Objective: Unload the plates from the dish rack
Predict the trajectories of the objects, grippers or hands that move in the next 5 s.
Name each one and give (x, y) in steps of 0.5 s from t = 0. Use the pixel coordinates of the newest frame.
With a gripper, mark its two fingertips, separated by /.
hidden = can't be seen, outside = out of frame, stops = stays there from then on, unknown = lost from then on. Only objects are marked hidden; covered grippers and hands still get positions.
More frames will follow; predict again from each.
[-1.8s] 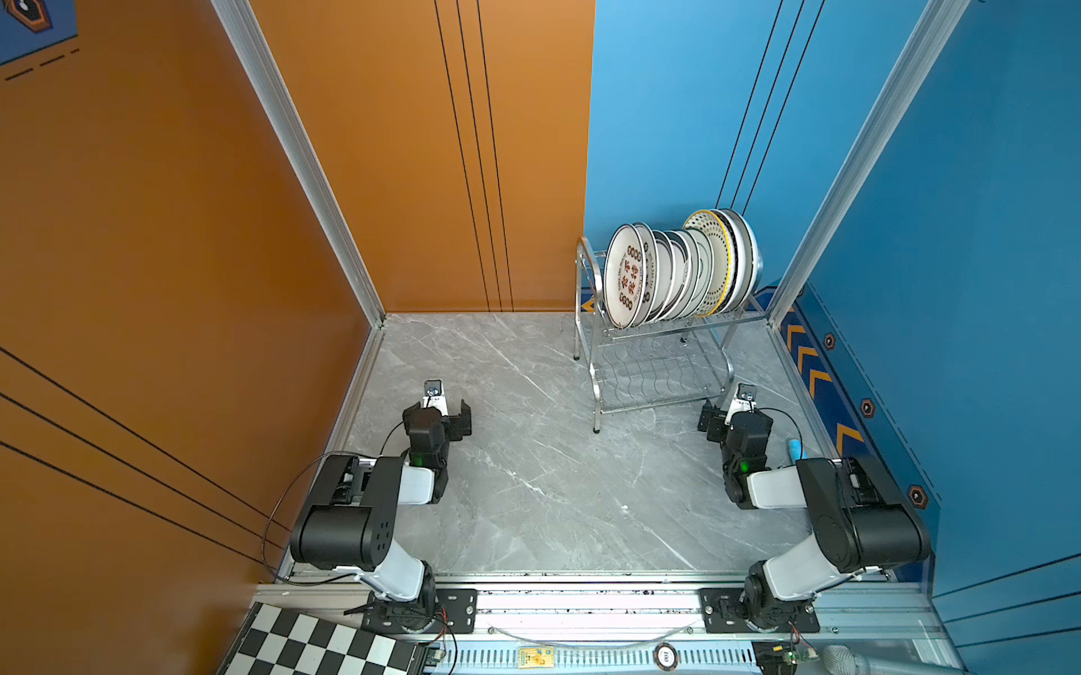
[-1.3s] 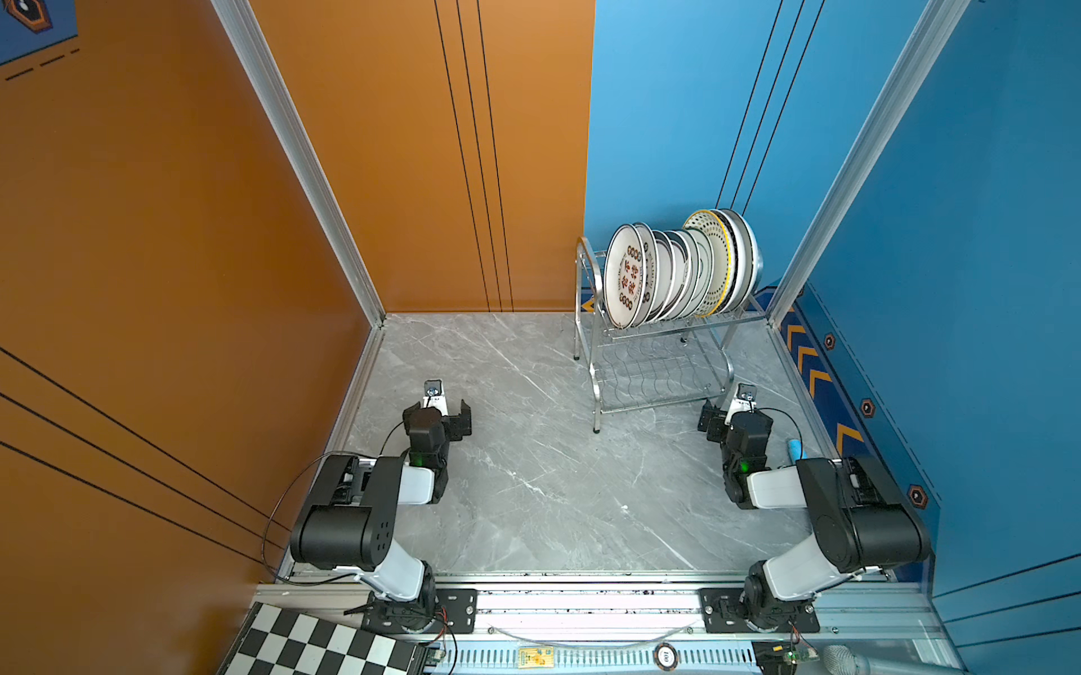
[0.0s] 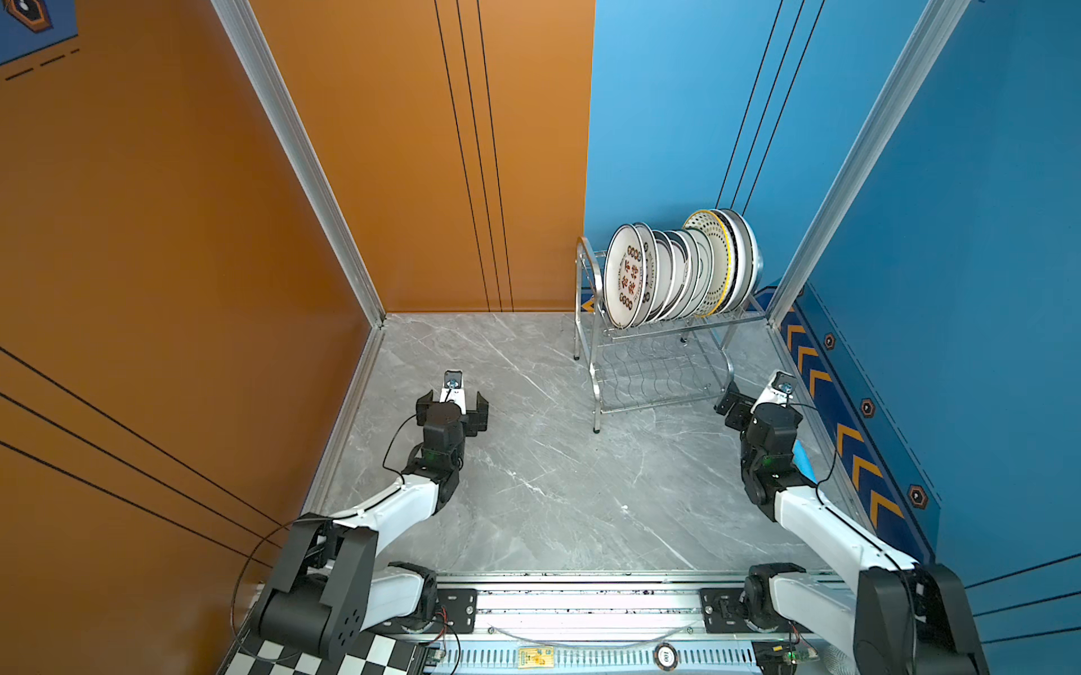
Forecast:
metal dish rack with plates: (664, 321) (664, 321) (664, 321) (664, 321) (664, 321) (664, 321) (664, 321) (662, 320) (655, 317) (636, 310) (635, 310)
white plate with red characters: (625, 275) (625, 275) (625, 275) (625, 275) (625, 275) (625, 275) (625, 275) (622, 274) (613, 270) (592, 260) (591, 260)
robot's left gripper: (435, 389)/(478, 391) (457, 380)/(502, 382) (506, 399)/(549, 406) (542, 402)/(583, 410) (563, 396)/(603, 404) (568, 394)/(607, 403) (565, 394)/(605, 400) (550, 403)/(590, 407) (543, 406)/(582, 408) (537, 401)/(575, 401) (538, 381)/(576, 380)
robot's right gripper: (734, 385)/(779, 402) (735, 387)/(779, 407) (723, 386)/(765, 404) (717, 382)/(756, 399) (713, 376)/(748, 392) (714, 373)/(743, 386) (713, 371)/(733, 380) (712, 375)/(728, 381) (705, 376)/(718, 381) (678, 379)/(691, 382) (676, 380)/(690, 383)

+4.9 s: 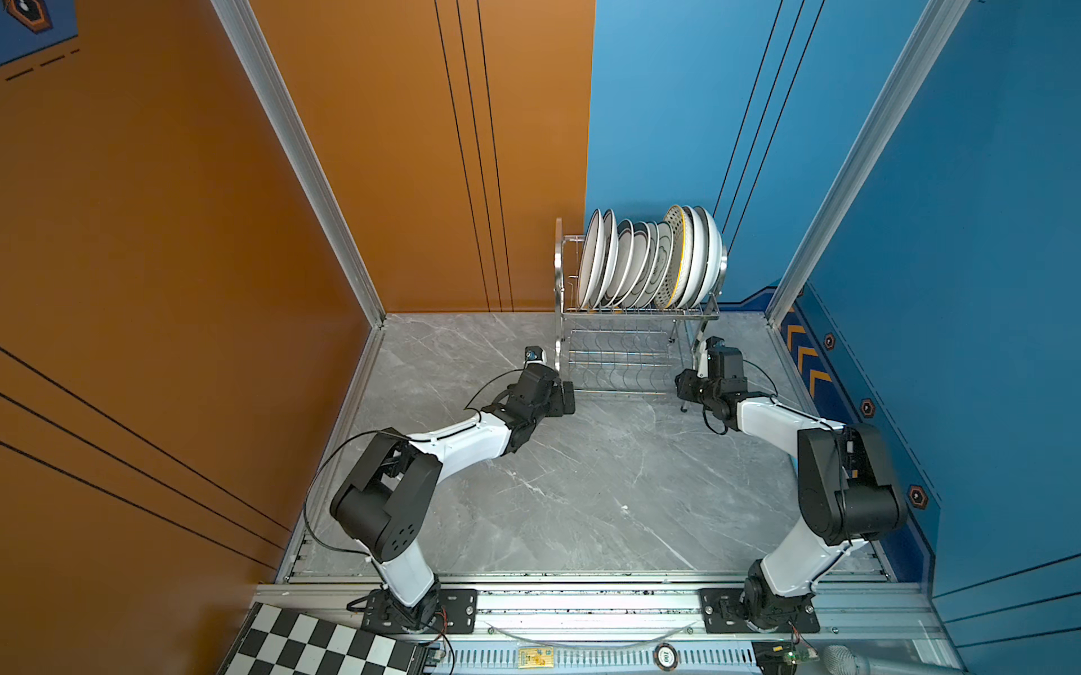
metal dish rack with plates: (635, 310) (635, 310) (635, 310) (631, 310) (617, 307) (604, 310) (595, 320) (609, 338) (614, 360) (597, 364) (574, 360)
white plate with red characters: (591, 260) (591, 260) (591, 260) (587, 258) (575, 255) (562, 260) (551, 271) (559, 292) (562, 314) (545, 324) (526, 325)
robot's left gripper: (533, 386)/(571, 384) (543, 375)/(576, 375) (548, 376)/(568, 376) (550, 372)/(560, 372) (541, 369)/(549, 369) (531, 375)/(538, 376) (524, 389)/(532, 390) (533, 415)/(540, 415) (536, 439)/(543, 440) (532, 454)/(539, 455) (523, 457)/(531, 458)
robot's right gripper: (677, 380)/(690, 383) (676, 379)/(690, 383) (677, 379)/(690, 382) (675, 380)/(685, 382) (665, 380)/(674, 381) (655, 380)/(664, 381) (649, 388)/(657, 388) (661, 406)/(669, 406) (670, 428)/(678, 429) (663, 428)/(672, 428) (646, 412)/(654, 411)

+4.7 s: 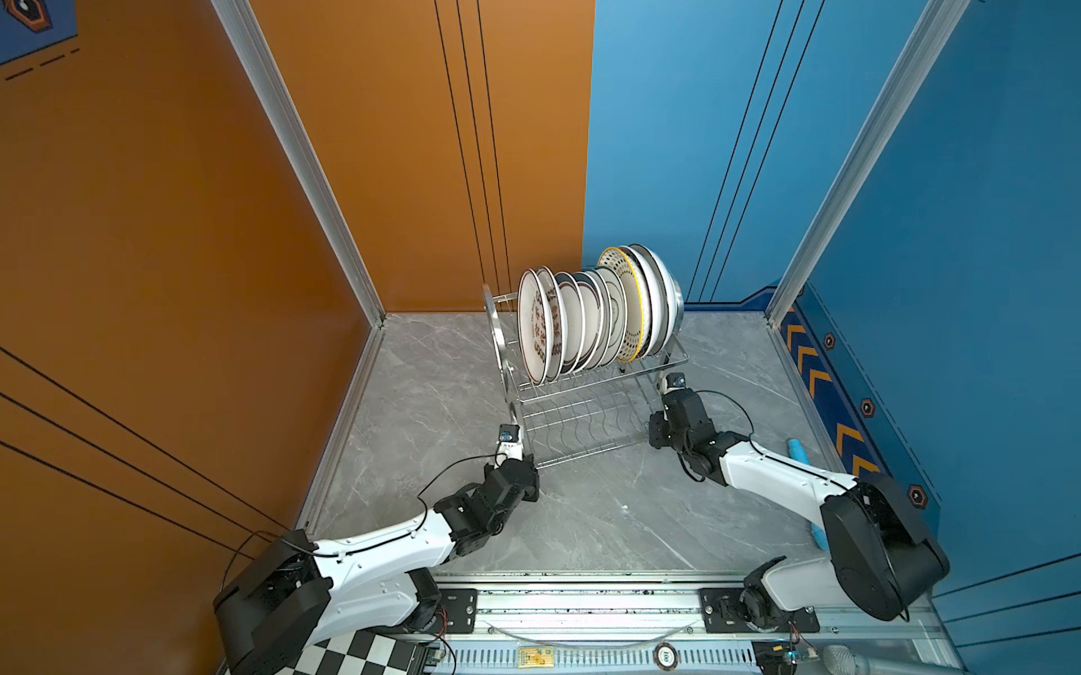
metal dish rack with plates: (584, 363) (566, 358) (555, 352) stops
white plate with red characters: (534, 326) (519, 324) (511, 321) stops
robot's left gripper: (526, 457)/(534, 458) (521, 457)/(529, 457) (520, 453)/(526, 453) (513, 455)/(527, 454) (488, 469)/(522, 467) (472, 473)/(514, 472) (467, 468)/(511, 465) stops
robot's right gripper: (654, 419)/(662, 419) (640, 405)/(648, 405) (632, 396)/(639, 395) (626, 392)/(637, 392) (611, 394)/(636, 395) (620, 388)/(659, 390) (617, 425)/(662, 414) (522, 412)/(573, 387) (498, 375)/(543, 360) (496, 364)/(535, 353) (501, 355)/(536, 346)

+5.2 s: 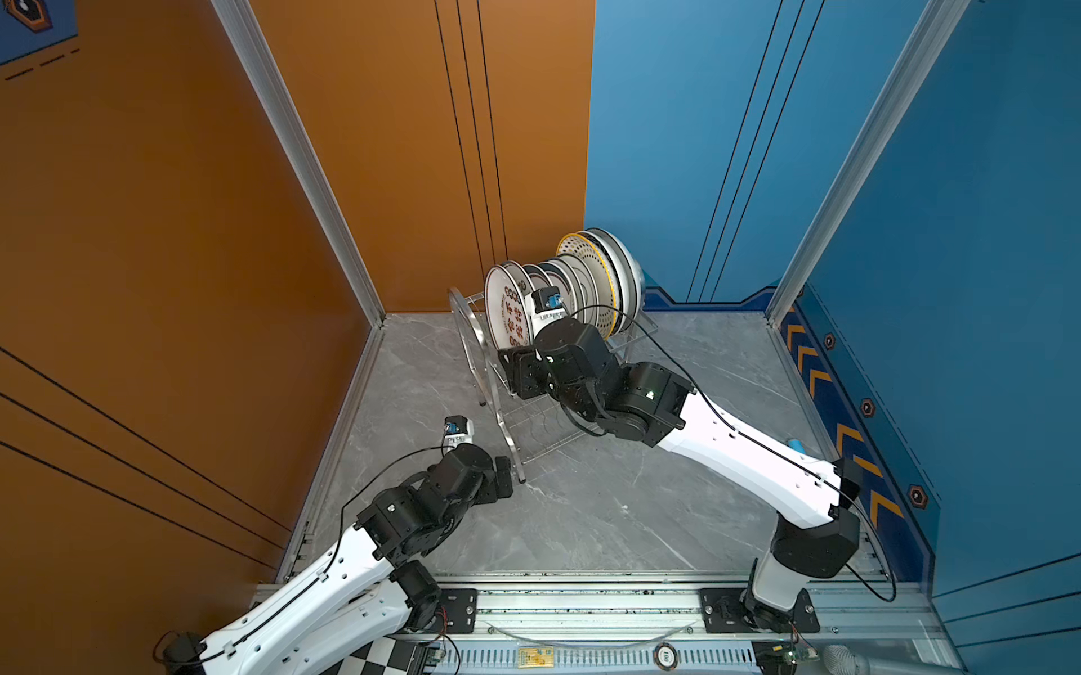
white plate with red characters: (507, 321) (508, 319) (500, 321) (491, 323) (488, 312) (476, 302) (473, 280) (495, 238) (587, 243) (737, 291) (818, 367)
robot's left gripper: (465, 468)/(509, 462) (463, 469)/(507, 461) (460, 471)/(503, 460) (462, 471)/(505, 459) (465, 468)/(508, 456) (462, 467)/(506, 457) (459, 465)/(503, 458) (471, 465)/(514, 462) (481, 467)/(523, 465) (510, 472)/(552, 478) (541, 472)/(582, 481)
robot's right gripper: (503, 353)/(535, 345) (512, 341)/(536, 336) (516, 337)/(531, 333) (521, 334)/(526, 333) (524, 323)/(527, 322) (514, 318)/(517, 317) (511, 300)/(514, 299) (533, 259)/(536, 258) (598, 235)/(602, 235) (758, 315)/(762, 316) (854, 407)/(857, 409)

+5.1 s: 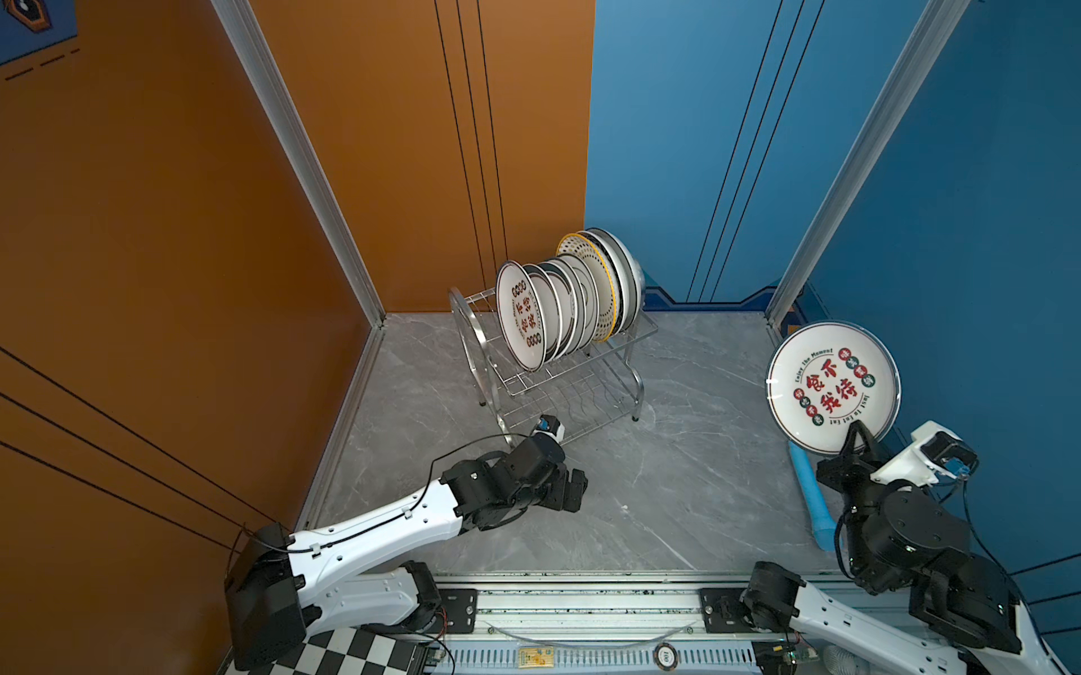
white plate with red characters: (833, 390) (768, 405) (721, 417) (699, 424) (680, 430) (678, 429) (680, 430) (679, 443) (678, 456) (676, 466) (673, 470)
robot's left gripper: (546, 473)/(587, 483) (557, 469)/(597, 480) (571, 463)/(609, 475) (599, 452)/(635, 464) (613, 446)/(639, 450) (631, 443)/(646, 444) (645, 436)/(649, 436) (656, 438)/(658, 438) (649, 452)/(651, 452) (643, 464)/(645, 464) (642, 468)/(643, 468)
robot's right gripper: (854, 423)/(857, 424) (783, 421)/(786, 422) (745, 435)/(747, 436) (716, 443)/(717, 445) (709, 447)/(710, 448) (705, 449)/(705, 451) (708, 448)/(708, 449) (705, 442)/(714, 459) (729, 442)/(744, 471) (747, 445)/(769, 477) (733, 444)/(757, 474)

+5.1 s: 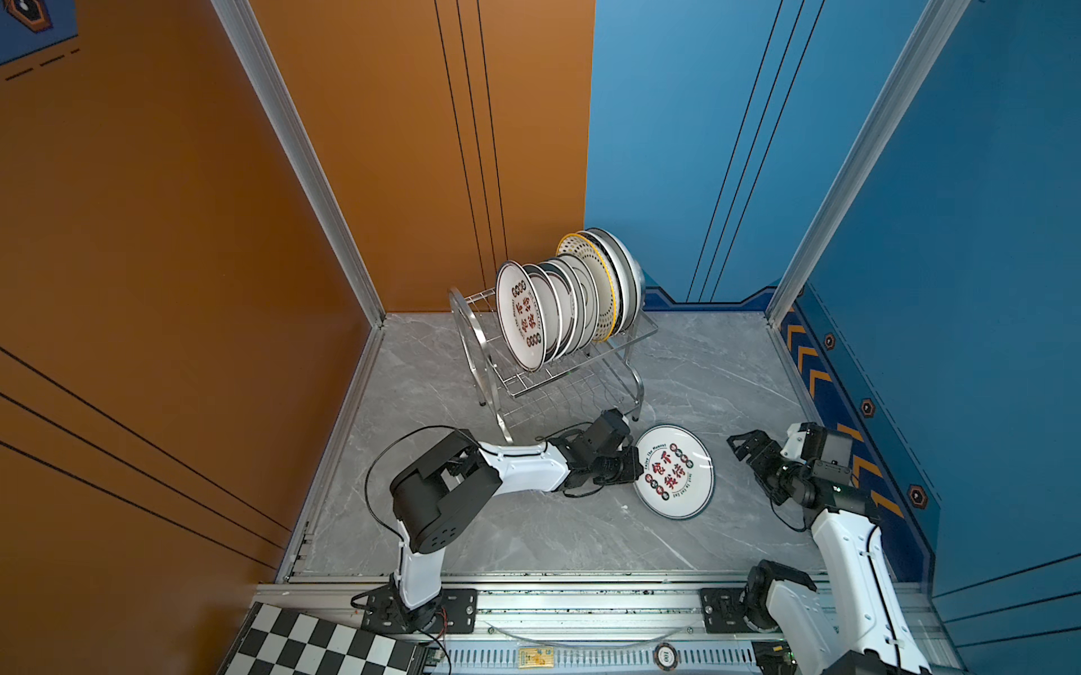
robot's left gripper: (642, 468)/(643, 468) (641, 469)/(643, 468) (633, 474)/(641, 473) (625, 476)/(643, 474) (604, 476)/(634, 475) (567, 488)/(597, 490) (520, 499)/(551, 500) (491, 488)/(523, 485) (487, 478)/(515, 474) (497, 480)/(524, 476) (498, 477)/(522, 472)
robot's right gripper: (731, 442)/(755, 472) (726, 437)/(751, 468) (726, 436)/(751, 466) (718, 436)/(745, 466) (690, 429)/(721, 452) (643, 402)/(676, 411) (624, 395)/(656, 399) (624, 391)/(649, 394) (622, 387)/(639, 390) stops

